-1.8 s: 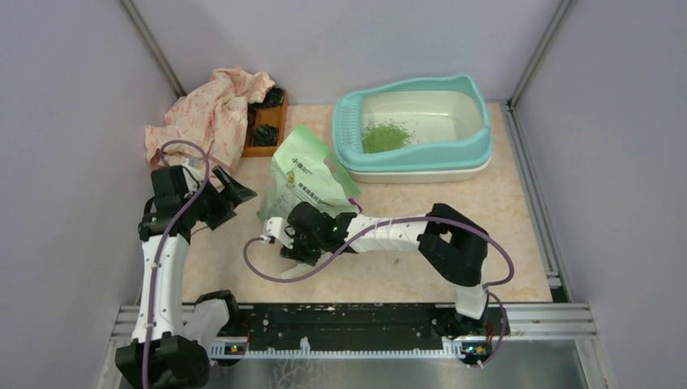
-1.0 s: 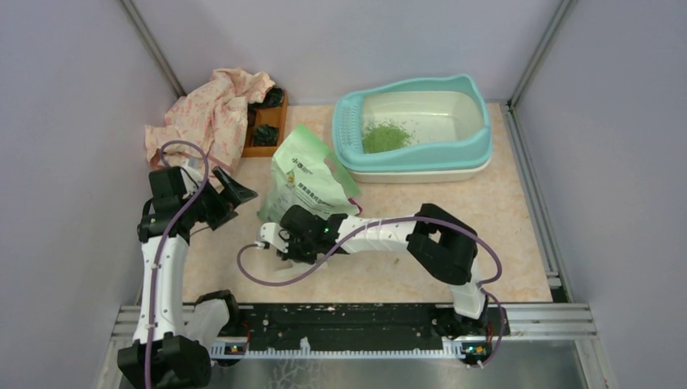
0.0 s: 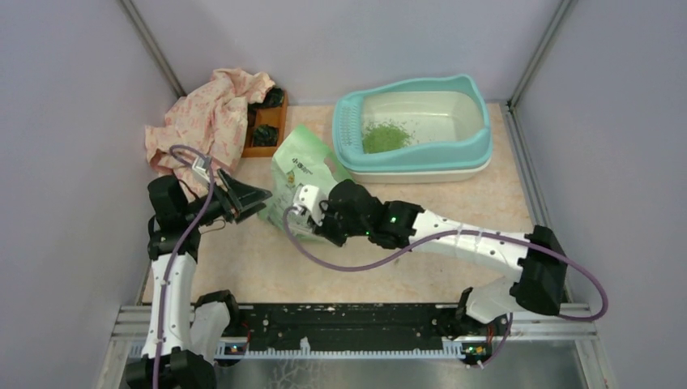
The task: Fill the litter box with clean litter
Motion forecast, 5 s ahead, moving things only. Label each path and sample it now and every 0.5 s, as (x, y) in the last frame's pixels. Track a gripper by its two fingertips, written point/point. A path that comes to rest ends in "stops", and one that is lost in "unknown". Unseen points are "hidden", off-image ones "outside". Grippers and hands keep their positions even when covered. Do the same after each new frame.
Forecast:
white bag clip: (310, 230) (302, 202) (294, 186) (289, 189) (287, 191) (287, 194) (287, 198) (288, 201) (292, 202) (297, 205) (298, 206)
robot's left gripper: (265, 203)/(270, 192) (268, 190)/(267, 186) (272, 183)/(272, 189) (280, 180)/(279, 184) (280, 178)/(280, 181) (279, 177)/(279, 178) (279, 177)/(279, 177) (282, 179)/(282, 179) (287, 177)/(287, 177) (296, 182)/(296, 182) (296, 181)/(296, 181)
robot's right gripper: (316, 231)/(316, 231) (312, 186)/(312, 186) (298, 179)/(298, 179) (295, 181)/(295, 180) (292, 183)/(292, 183) (294, 187)/(294, 186) (295, 191)/(296, 189) (298, 190)/(305, 182) (309, 203)/(314, 197) stops

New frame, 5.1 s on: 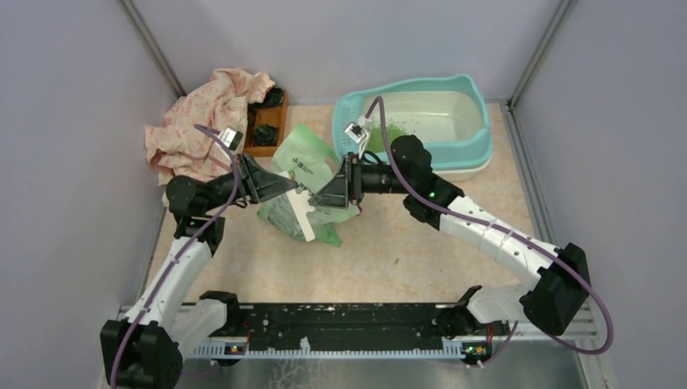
white bag clip: (298, 206) (300, 206) (302, 206) (302, 207) (302, 207) (303, 207) (303, 207) (303, 207) (303, 206) (308, 198) (315, 192)
robot's left gripper: (297, 182)/(297, 182) (298, 181)/(298, 181) (301, 181)/(301, 181) (302, 181)/(302, 181) (303, 180)/(302, 180) (302, 179)/(302, 179) (303, 180)/(303, 180) (303, 180)/(303, 180) (303, 180)/(303, 180) (305, 180)/(301, 179) (287, 140)/(289, 137)
robot's right gripper: (310, 200)/(315, 195) (308, 199)/(310, 196) (307, 202)/(309, 199) (308, 203)/(309, 201) (307, 204)/(308, 202) (305, 202)/(306, 201) (304, 202)/(305, 201) (305, 206)/(307, 203) (307, 204)/(309, 203) (308, 202)/(308, 202) (325, 185)/(325, 184)

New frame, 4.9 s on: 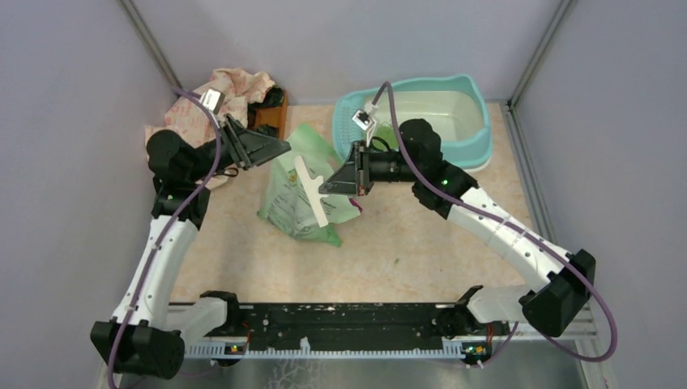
white bag clip: (312, 191) (336, 194) (360, 197) (378, 218) (374, 228) (369, 230) (365, 223) (363, 220) (363, 220) (363, 222) (362, 227)
robot's left gripper: (290, 145)/(289, 142) (295, 164)/(317, 154) (283, 162)/(314, 159) (260, 137)/(292, 132) (260, 142)/(291, 136) (261, 142)/(291, 136) (261, 141)/(291, 136) (247, 144)/(271, 134) (278, 141)/(291, 139) (309, 153)/(309, 153) (293, 152)/(293, 152)
robot's right gripper: (321, 188)/(321, 187) (353, 184)/(354, 183) (368, 183)/(369, 183) (389, 223)/(389, 222) (382, 231)/(382, 230) (377, 233)/(377, 232) (368, 220)/(369, 220) (367, 218)/(368, 218) (367, 219)/(368, 218) (367, 220)/(368, 219) (368, 224)/(369, 224)

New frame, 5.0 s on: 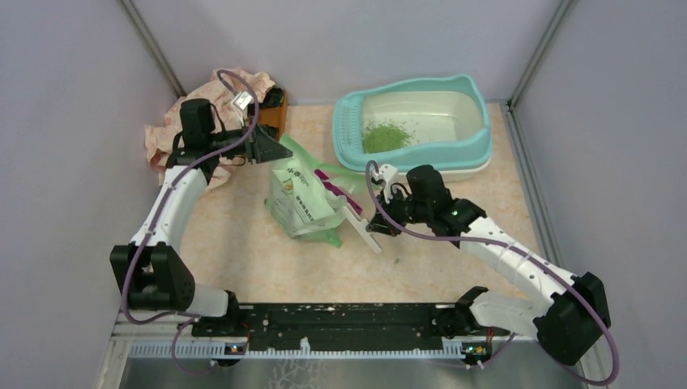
white bag clip: (362, 228) (362, 230) (371, 233) (377, 235) (376, 236) (372, 222) (361, 169) (349, 124) (343, 124) (340, 128) (333, 136)
robot's left gripper: (293, 152)/(293, 152) (287, 147)/(287, 147) (277, 133)/(277, 133) (279, 140)/(279, 140) (287, 143)/(287, 143) (321, 160)/(321, 160) (319, 195)/(319, 195) (304, 184)/(311, 186) stops
robot's right gripper: (368, 225)/(369, 224) (367, 229)/(367, 228) (377, 229)/(378, 228) (382, 233)/(383, 233) (381, 234)/(381, 233) (385, 236)/(385, 235) (379, 176)/(380, 175) (356, 126)/(357, 126) (351, 126)/(351, 126) (348, 130)/(348, 130) (340, 139)/(340, 139)

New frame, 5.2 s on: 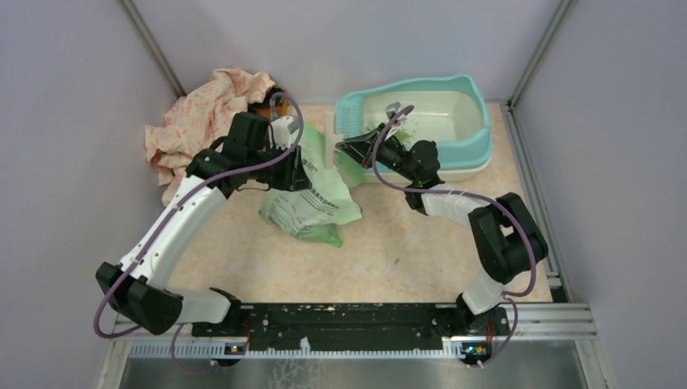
white bag clip: (330, 140) (332, 155) (330, 161) (334, 174) (337, 186) (339, 191) stops
robot's left gripper: (303, 183)/(311, 185) (301, 182)/(309, 184) (261, 134)/(270, 132) (267, 130)/(275, 129) stops
robot's right gripper: (337, 143)/(338, 142) (339, 156)/(339, 156) (337, 162)/(337, 162) (342, 174)/(342, 173) (345, 184)/(345, 184) (346, 191)/(347, 190) (347, 196)/(347, 196) (348, 198)/(348, 198) (343, 197)/(344, 196) (335, 196)/(345, 188) (325, 174)/(335, 167)

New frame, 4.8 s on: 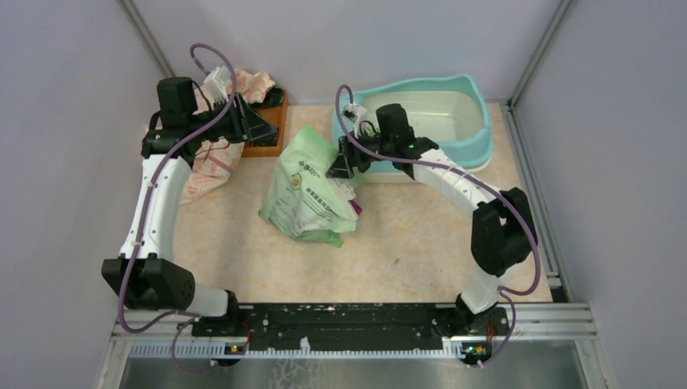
green litter bag: (307, 189) (307, 189) (303, 197) (300, 212) (301, 217) (305, 199) (306, 194) stops
white bag clip: (341, 194) (341, 194) (337, 200) (329, 214) (330, 217) (340, 198) (342, 196) stops
robot's left gripper: (268, 128)/(275, 127) (268, 128)/(275, 127) (265, 128)/(272, 127) (243, 134)/(251, 133) (224, 141)/(233, 137) (227, 145)/(236, 142) (235, 156)/(243, 152) (243, 174)/(250, 169) (245, 177)/(252, 173) (286, 199)/(293, 197) (286, 248)/(290, 245)
robot's right gripper: (327, 175)/(337, 166) (313, 168)/(322, 159) (302, 174)/(302, 174) (290, 200)/(290, 200) (288, 193)/(288, 193) (306, 159)/(306, 159) (309, 155)/(309, 154) (302, 156)/(305, 153) (324, 139)/(347, 126) (395, 190)/(414, 190) (379, 204)/(393, 206)

